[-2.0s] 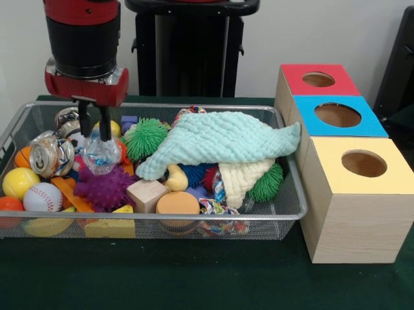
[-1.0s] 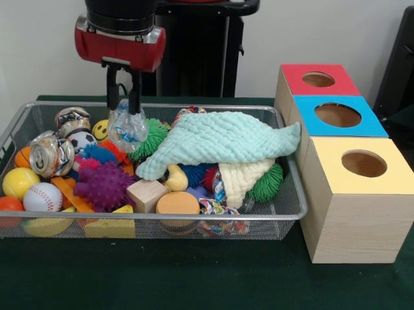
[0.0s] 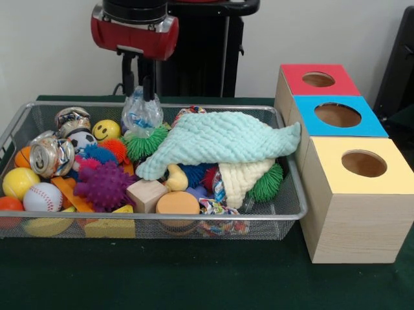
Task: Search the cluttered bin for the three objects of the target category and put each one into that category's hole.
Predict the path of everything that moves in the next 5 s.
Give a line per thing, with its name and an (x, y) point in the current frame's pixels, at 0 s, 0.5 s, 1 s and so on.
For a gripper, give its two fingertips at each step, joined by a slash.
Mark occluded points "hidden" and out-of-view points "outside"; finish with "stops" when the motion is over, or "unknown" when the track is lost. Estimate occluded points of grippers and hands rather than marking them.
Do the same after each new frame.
crushed clear plastic bottle: (142, 113) (177, 108) (194, 106) (206, 103) (214, 101) (230, 102) (250, 103) (260, 93) (264, 75) (271, 72) (282, 75)
gripper: (135, 96)/(127, 95) (167, 93)/(160, 91) (191, 91)/(183, 90) (201, 86)/(196, 85) (211, 83)/(205, 82) (225, 85)/(220, 84) (248, 86)/(243, 85) (257, 77)/(252, 76) (260, 56)/(255, 55) (266, 52)/(260, 51) (280, 56)/(275, 55)

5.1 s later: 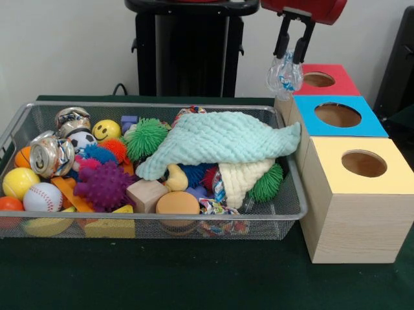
crushed clear plastic bottle: (285, 76) (296, 82) (309, 85) (322, 82) (329, 80) (331, 79) (331, 79) (329, 87) (313, 134) (267, 216) (268, 216)
gripper: (285, 59)/(280, 58) (296, 65)/(291, 63) (311, 65)/(306, 64) (325, 60)/(320, 59) (331, 58)/(325, 56) (332, 57)/(326, 56) (333, 57)/(327, 56) (333, 57)/(327, 56) (346, 61)/(314, 52) stops

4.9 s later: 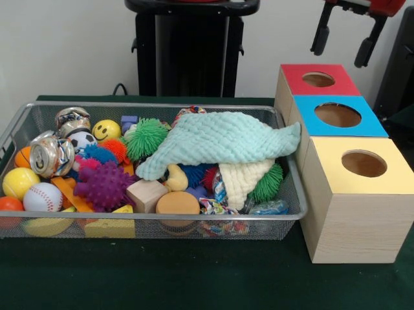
gripper: (346, 61)/(315, 52) (334, 71)/(302, 62) (261, 100)/(230, 89) (177, 142)/(151, 130) (180, 158)/(154, 146) (203, 166)/(176, 155) (218, 174)/(191, 164) (223, 201)/(196, 191) (231, 214)/(204, 205) (259, 187)/(232, 179) (267, 167)/(239, 158)

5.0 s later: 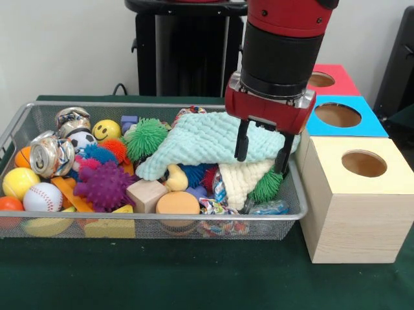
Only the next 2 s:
gripper: (267, 167)/(239, 159) (262, 180)/(234, 172) (255, 210)/(228, 202) (198, 216)/(173, 208) (114, 189)/(92, 181)

